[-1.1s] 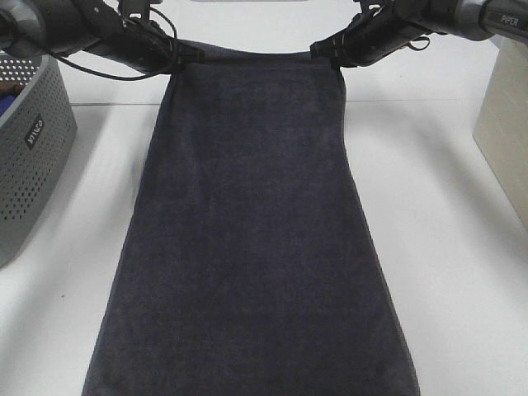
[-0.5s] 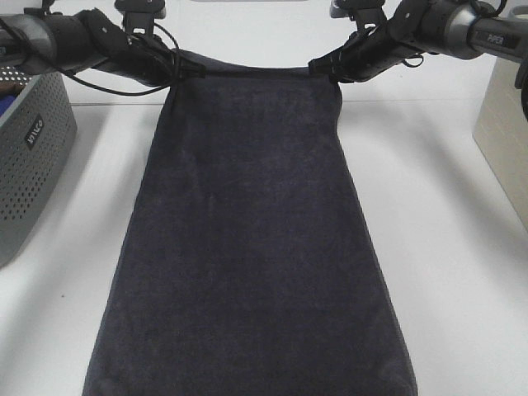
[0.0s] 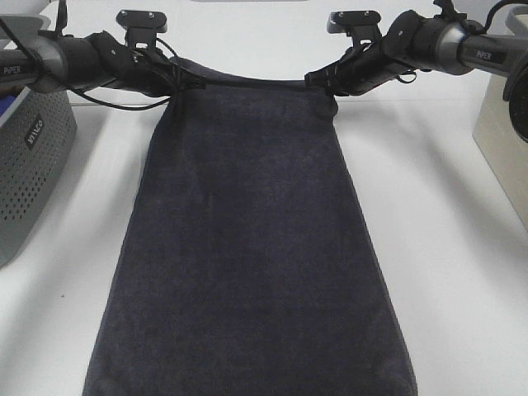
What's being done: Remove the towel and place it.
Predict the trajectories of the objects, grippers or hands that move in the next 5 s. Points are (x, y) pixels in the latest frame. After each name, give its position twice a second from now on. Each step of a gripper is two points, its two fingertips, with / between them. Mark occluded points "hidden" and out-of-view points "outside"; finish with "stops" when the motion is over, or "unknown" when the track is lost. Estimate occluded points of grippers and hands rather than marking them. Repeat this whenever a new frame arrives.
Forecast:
left gripper: (203, 87)/(205, 82) (193, 93)/(203, 83) (156, 66)/(189, 62) (119, 34)/(174, 36) outside outside outside outside outside outside outside
right gripper: (306, 78)/(309, 85) (310, 85)/(320, 95) (329, 59)/(356, 62) (345, 41)/(390, 36) outside outside outside outside outside outside outside

